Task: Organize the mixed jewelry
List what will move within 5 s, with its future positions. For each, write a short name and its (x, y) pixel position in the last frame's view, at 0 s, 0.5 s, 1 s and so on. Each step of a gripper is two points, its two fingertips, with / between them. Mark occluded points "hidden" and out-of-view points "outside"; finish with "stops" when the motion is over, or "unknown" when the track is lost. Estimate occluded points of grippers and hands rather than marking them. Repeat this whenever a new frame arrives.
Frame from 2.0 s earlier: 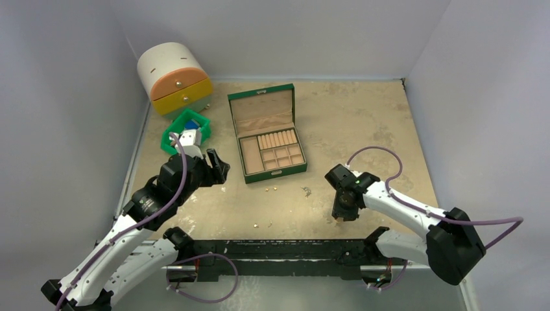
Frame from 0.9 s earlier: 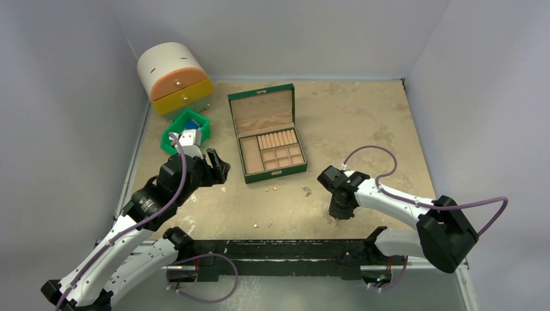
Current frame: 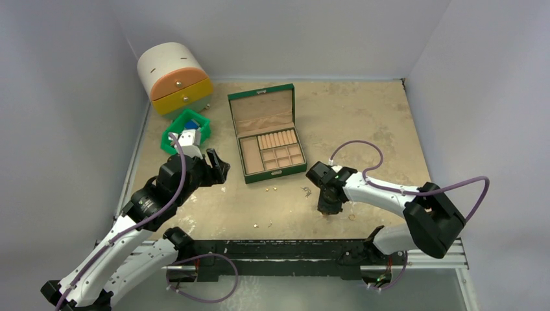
small gold ring: (324, 214) (321, 211) (317, 208) (289, 191) (275, 185) (266, 182) (257, 180) stops
robot's left gripper: (211, 166)/(228, 165) (210, 166)/(228, 165) (211, 166)/(228, 165) (223, 167)/(239, 167) (240, 174)/(250, 173) (248, 175)/(254, 175) (250, 178)/(255, 178) (252, 177)/(255, 177) (254, 178)/(255, 178) (254, 177)/(254, 177) (259, 175)/(259, 175)
robot's right gripper: (323, 211)/(328, 212) (324, 211)/(326, 211) (322, 209)/(322, 209) (294, 188)/(294, 188) (269, 186)/(269, 186) (263, 182)/(263, 182) (260, 179)/(260, 179) (258, 179)/(258, 179) (257, 180)/(257, 180) (265, 180)/(269, 178) (264, 189)/(272, 181)

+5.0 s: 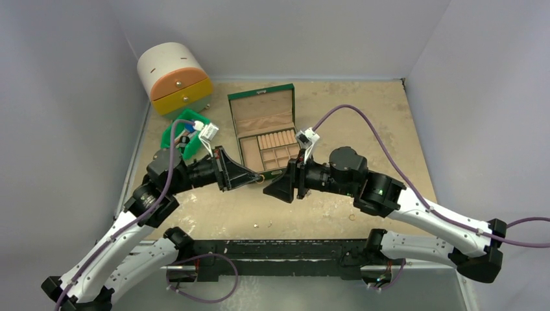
small gold ring: (260, 179) (256, 189) (253, 191) (253, 191) (255, 186) (261, 172) (273, 144) hidden hidden hidden hidden
robot's left gripper: (259, 175)/(259, 176) (257, 185)/(257, 185) (255, 187)/(255, 188) (254, 188)/(254, 188) (255, 187)/(255, 188) (243, 170)/(251, 181) (213, 161)/(230, 165) (194, 160)/(214, 160) (191, 162)/(211, 161) stops
robot's right gripper: (264, 189)/(272, 181) (262, 190)/(265, 180) (256, 190)/(258, 184) (255, 190)/(256, 187) (256, 190)/(256, 190) (263, 173)/(263, 173) (278, 140)/(278, 140) stops

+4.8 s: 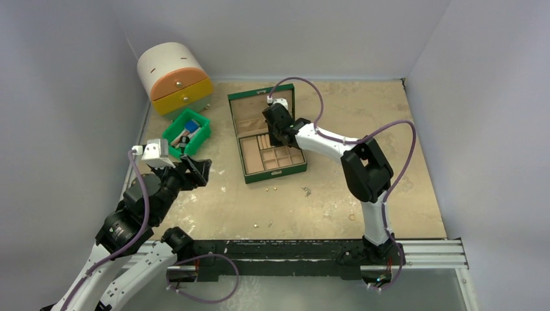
robot's right gripper: (276, 140)/(276, 140) (274, 140)/(277, 139) (276, 134)/(282, 134) (306, 156)/(313, 156) (337, 197)/(344, 200) (344, 211)/(349, 214) (347, 210)/(353, 214) (347, 212)/(354, 218) (347, 211)/(352, 216) (347, 208)/(352, 213) (346, 208)/(350, 212)

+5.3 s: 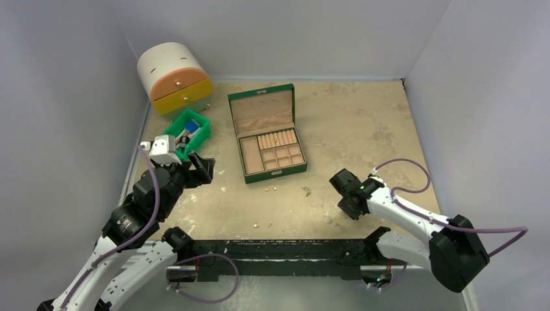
thin gold ring: hidden hidden hidden hidden hidden (266, 183) (253, 195) stops
robot's left gripper: (191, 161)/(213, 159) (190, 161)/(212, 159) (190, 161)/(212, 159) (190, 161)/(212, 159) (200, 154)/(222, 154) (223, 152)/(242, 156) (238, 176)/(251, 182) (244, 191)/(253, 194) (247, 193)/(252, 195) stops
robot's right gripper: (346, 209)/(349, 212) (344, 209)/(344, 209) (334, 201)/(334, 201) (317, 190)/(317, 190) (288, 174)/(288, 174) (264, 184)/(264, 184) (252, 200)/(252, 200) stops

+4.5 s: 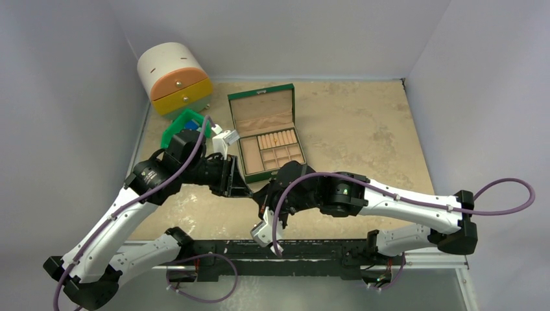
thin gold ring: (251, 196) (250, 196) (248, 193) (237, 179) (229, 169) (234, 171) (240, 174) (241, 175) (241, 175) (248, 162) (255, 148)
robot's left gripper: (248, 194)/(252, 195) (250, 195)/(251, 195) (250, 194)/(250, 194) (239, 179)/(240, 179) (228, 168)/(229, 168) (235, 169)/(235, 169) (238, 171)/(238, 172) (239, 172)/(239, 173) (239, 172)/(239, 172) (219, 157)/(227, 163) (196, 157)/(209, 158)
robot's right gripper: (252, 198)/(252, 198) (250, 200)/(250, 200) (253, 200)/(251, 198) (262, 192)/(262, 181) (253, 178)/(258, 166) (242, 182)/(242, 172) (242, 180)/(241, 172) (243, 177)/(242, 171) (242, 174)/(242, 174) (249, 167)/(249, 167) (273, 137)/(273, 137)

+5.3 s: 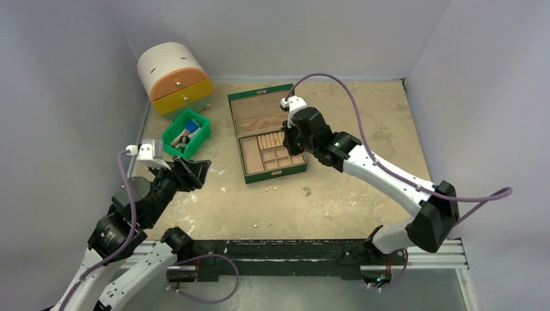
robot's right gripper: (284, 142)/(284, 142) (282, 139)/(282, 139) (279, 139)/(279, 139) (281, 137)/(281, 137) (280, 139)/(280, 139) (278, 138)/(278, 138) (279, 138)/(280, 138) (284, 131)/(289, 130) (302, 149)/(309, 148) (312, 186)/(319, 186) (304, 199)/(312, 199)

